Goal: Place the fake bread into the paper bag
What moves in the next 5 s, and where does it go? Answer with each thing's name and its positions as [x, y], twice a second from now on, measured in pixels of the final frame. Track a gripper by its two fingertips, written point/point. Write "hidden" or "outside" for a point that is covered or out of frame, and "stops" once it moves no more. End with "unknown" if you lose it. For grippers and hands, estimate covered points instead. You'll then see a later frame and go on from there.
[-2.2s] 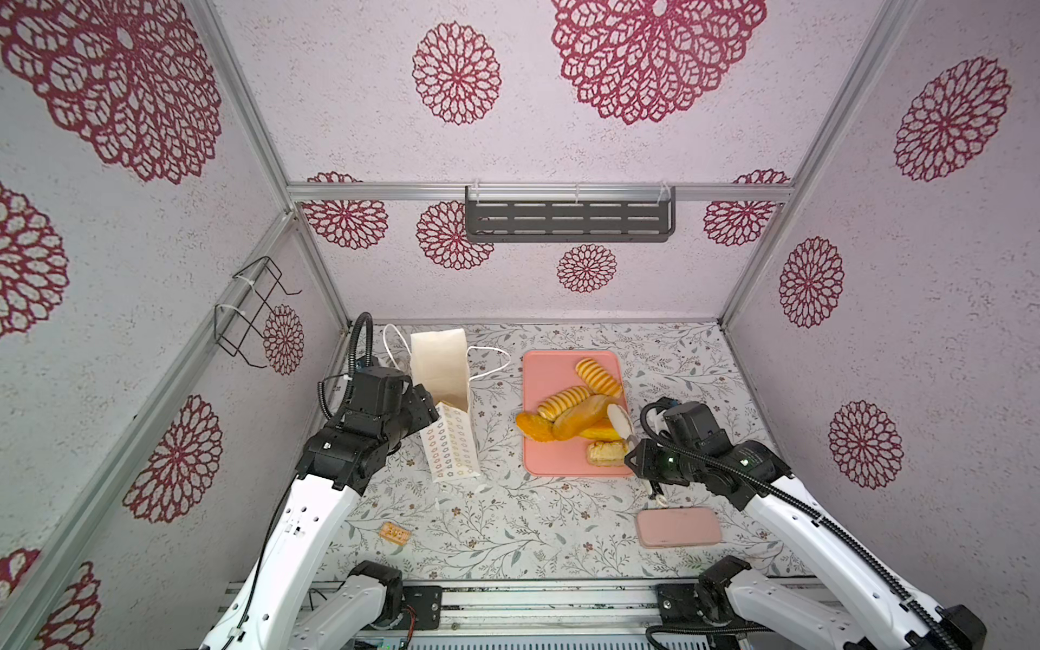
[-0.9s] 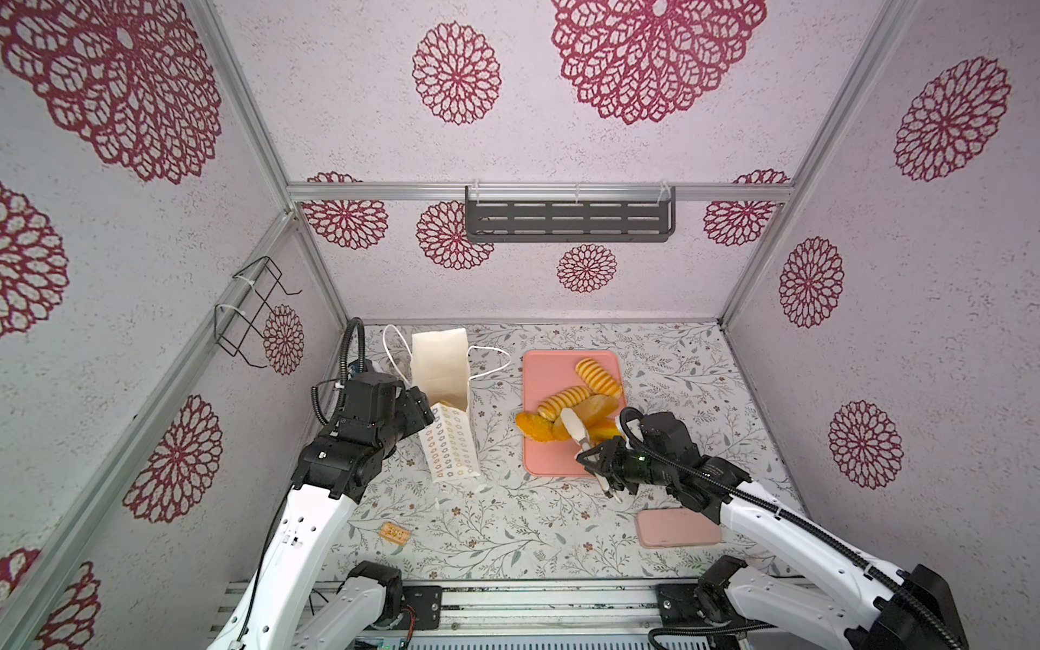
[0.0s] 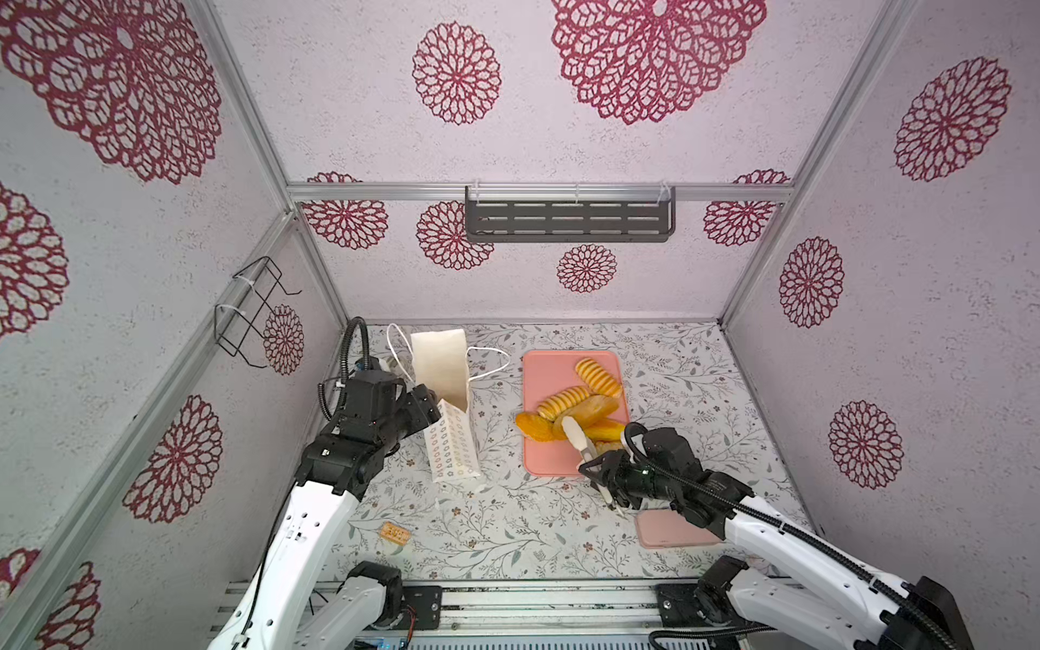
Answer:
long baguette loaf: [585, 416] [585, 416] [586, 415] [587, 414] [580, 375] [519, 329] [461, 333] [454, 344] stops
white-tipped tongs: [591, 457] [583, 454] [581, 448] [585, 448] [583, 426] [539, 400] [497, 404] [491, 410] [492, 409] stops
robot's left gripper: [400, 412]/[434, 395] [402, 412]/[435, 395] [402, 412]/[435, 395] [402, 412]/[435, 395] [399, 408]/[434, 391] [390, 411]/[421, 396] [387, 415]/[412, 402] stops
robot's right gripper: [579, 470]/[590, 483] [571, 466]/[582, 479] [571, 459]/[580, 471] [576, 461]/[582, 469] [574, 447]/[581, 452] [538, 398]/[547, 398] [490, 420]/[501, 415] [494, 423]/[505, 417] [494, 424]/[508, 417] [493, 423]/[510, 414] [494, 416]/[507, 409]

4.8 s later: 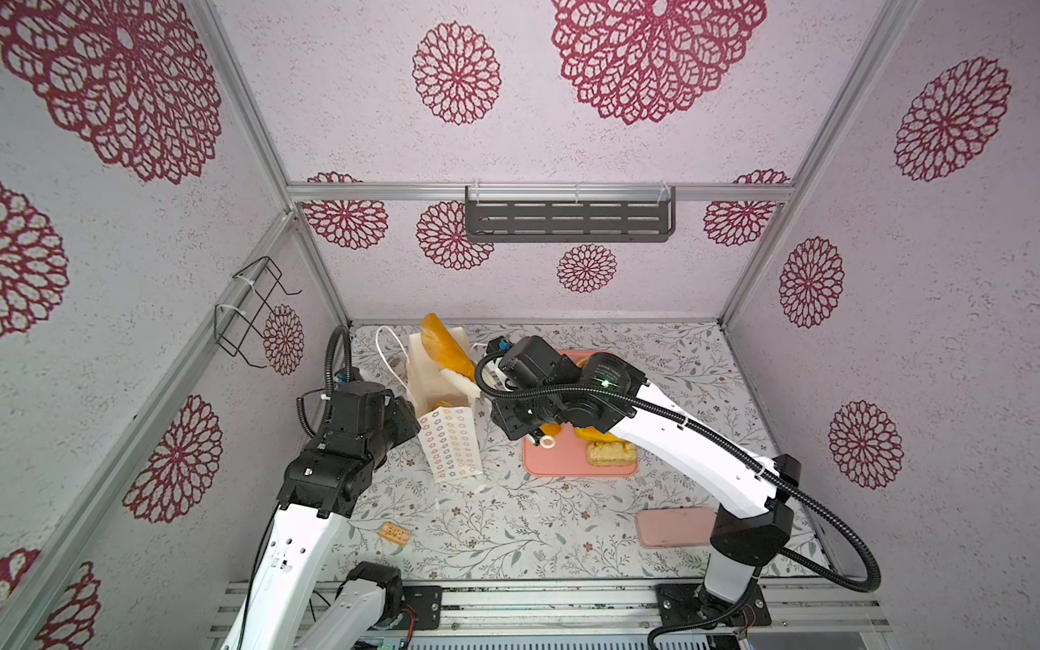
long baguette loaf: [449, 351] [450, 344] [453, 353] [452, 412] [450, 422] stops
white-tipped tongs: [494, 405] [501, 400] [508, 408] [506, 407] [540, 399] [623, 413] [589, 442] [573, 426] [611, 403] stops
robot's right gripper: [493, 418]/[510, 409] [501, 414]/[512, 408] [509, 418]/[520, 412] [503, 424]/[521, 415] [520, 399]/[538, 391] [628, 445]/[645, 446] [574, 460]/[590, 459] [555, 445]/[570, 446] [616, 411]/[633, 417] [606, 417]/[623, 423] [602, 417]/[619, 422]

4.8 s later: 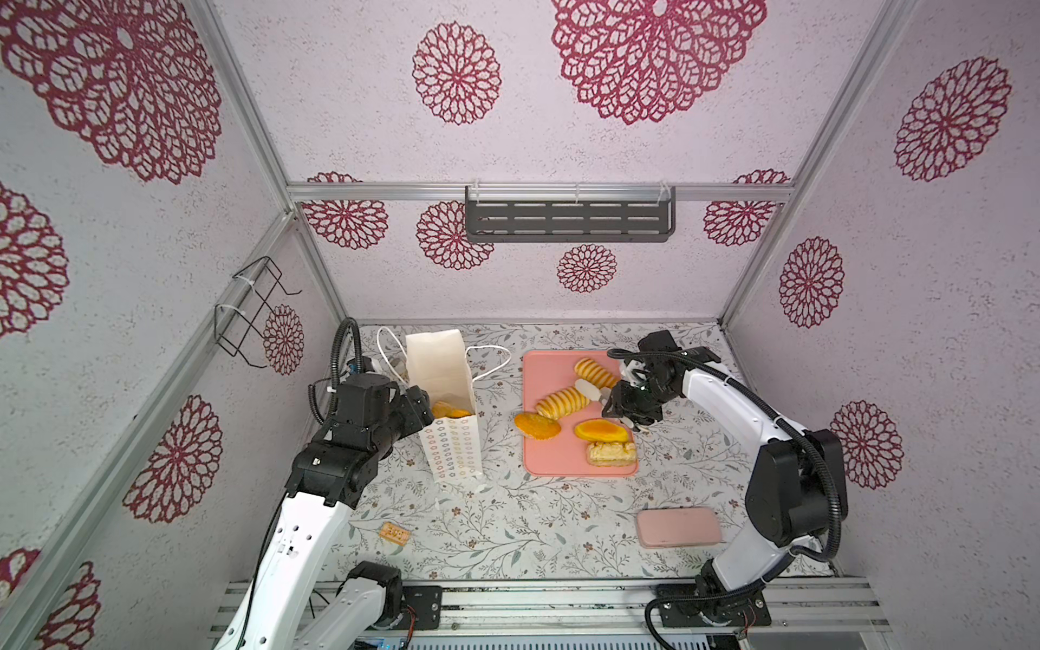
ridged spiral bread: [562, 401] [561, 403] [561, 403] [561, 403] [565, 398] [573, 386] [581, 340] [501, 303] [445, 332] [438, 353] [451, 382]
white-tipped tongs: [608, 401] [603, 403] [599, 402] [599, 399] [605, 395] [616, 387] [625, 349] [557, 320] [492, 347] [474, 364] [477, 362]
robot's right gripper: [604, 415]/[620, 420] [600, 418]/[616, 424] [595, 413]/[611, 419] [593, 411]/[609, 416] [597, 412]/[606, 415] [608, 400]/[617, 402] [624, 364]/[634, 366] [554, 321]/[565, 318] [494, 364]/[503, 356] [488, 372]/[497, 364] [483, 379]/[499, 363]

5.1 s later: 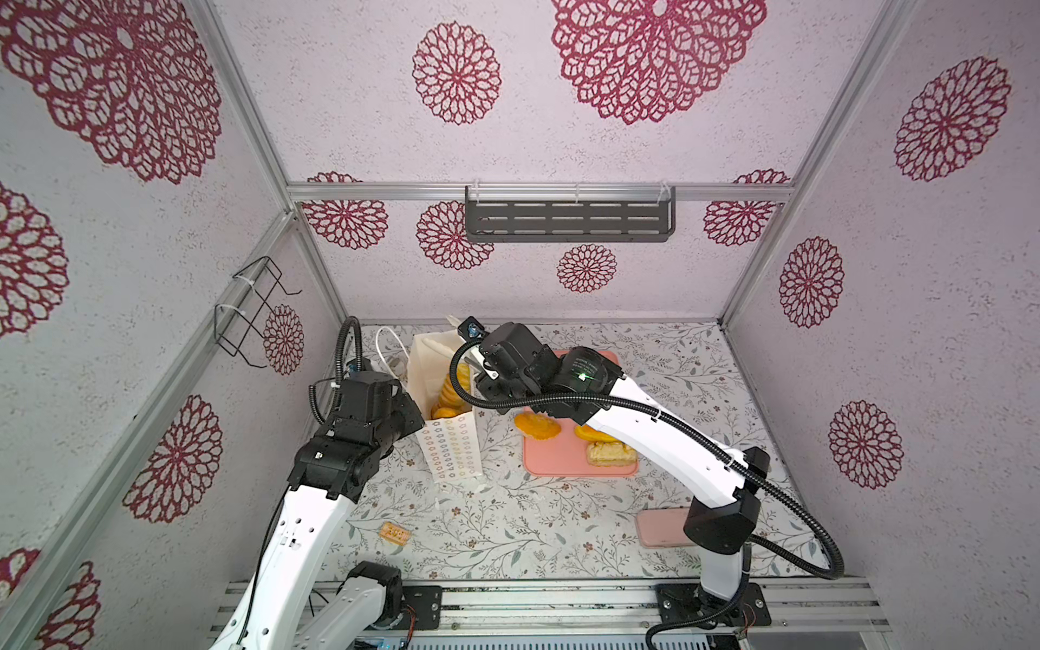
oval orange bun: [536, 426] [536, 426] [536, 426] [536, 426] [536, 425] [537, 424] [542, 421] [549, 401] [524, 348] [499, 296] [460, 336]
white-tipped tongs: [478, 361] [565, 331] [568, 395] [554, 428] [546, 429] [546, 427] [554, 425] [566, 408] [554, 366] [541, 325] [497, 356]
robot's right gripper: [484, 378]/[501, 363] [562, 346]/[581, 338] [589, 415]/[604, 409] [553, 447]/[568, 437] [548, 444]/[565, 431] [548, 447]/[565, 435] [557, 440]/[567, 432] [575, 422]/[585, 418] [581, 381]/[591, 379] [534, 341]/[541, 340] [482, 373]/[489, 372]

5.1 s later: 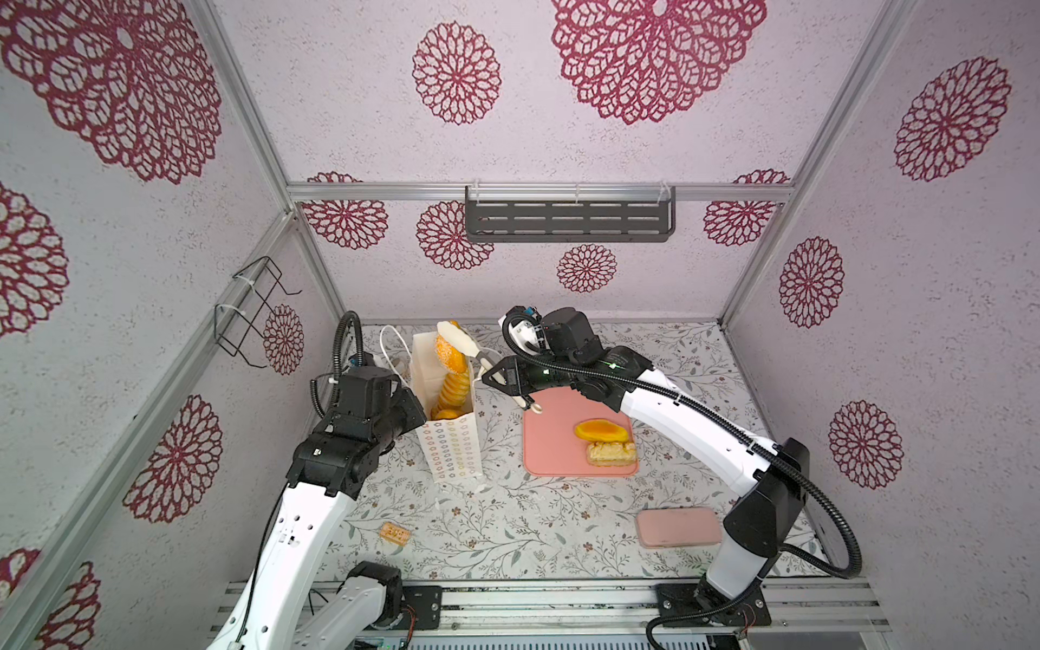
oval orange bun: [450, 346] [450, 336] [442, 396] [436, 405] stops
white-tipped tongs: [486, 364] [483, 356] [481, 344] [546, 358] [640, 400] [628, 387] [618, 374] [613, 374] [608, 379] [610, 381] [601, 387]
robot's right gripper: [484, 378]/[492, 377] [479, 371]/[492, 368] [477, 360]/[493, 357] [554, 360]/[569, 359] [641, 427]/[657, 430] [625, 401]/[640, 404] [610, 385]/[626, 388] [607, 385]/[622, 389] [604, 394]/[619, 397] [612, 392]/[631, 394] [600, 402]/[622, 400]

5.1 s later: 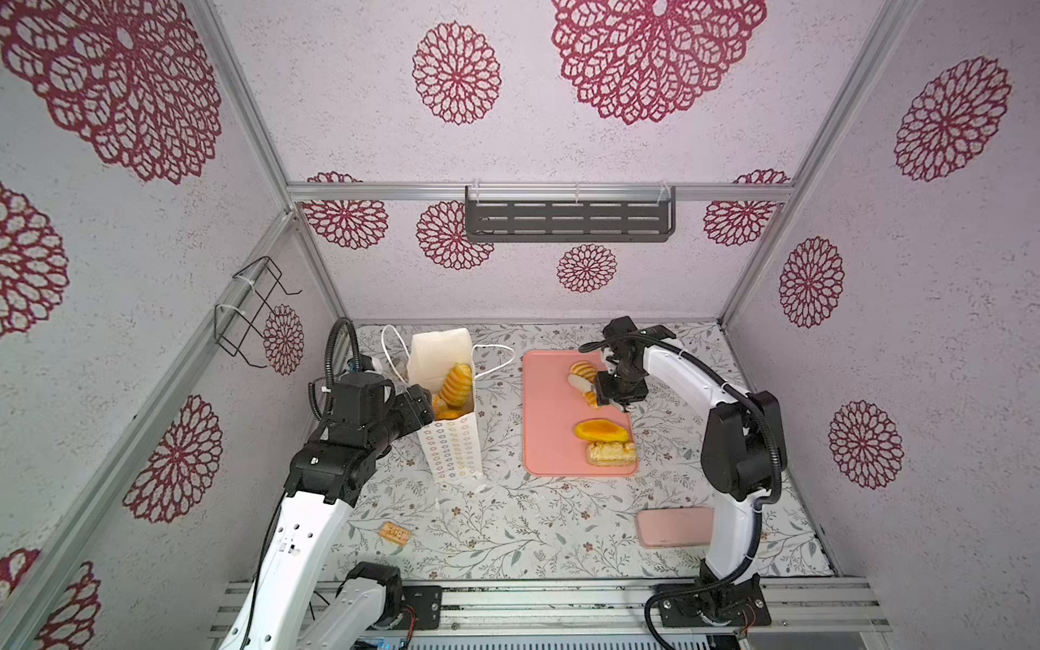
ridged spiral bread: [587, 385] [588, 385] [586, 374] [575, 332] [524, 317] [470, 328] [448, 343] [443, 374] [440, 395] stops
white-tipped tongs: [598, 388] [600, 390] [600, 380] [594, 349] [554, 345] [509, 360] [484, 370] [483, 369] [499, 366] [554, 372] [640, 435]
robot's right gripper: [600, 403]/[622, 401] [603, 405]/[620, 403] [603, 398]/[616, 396] [597, 369]/[609, 370] [555, 346]/[565, 345] [493, 379]/[504, 376] [480, 387]/[495, 382] [477, 385]/[495, 379] [482, 382]/[499, 377] [549, 380]/[567, 376] [638, 456]/[658, 459]

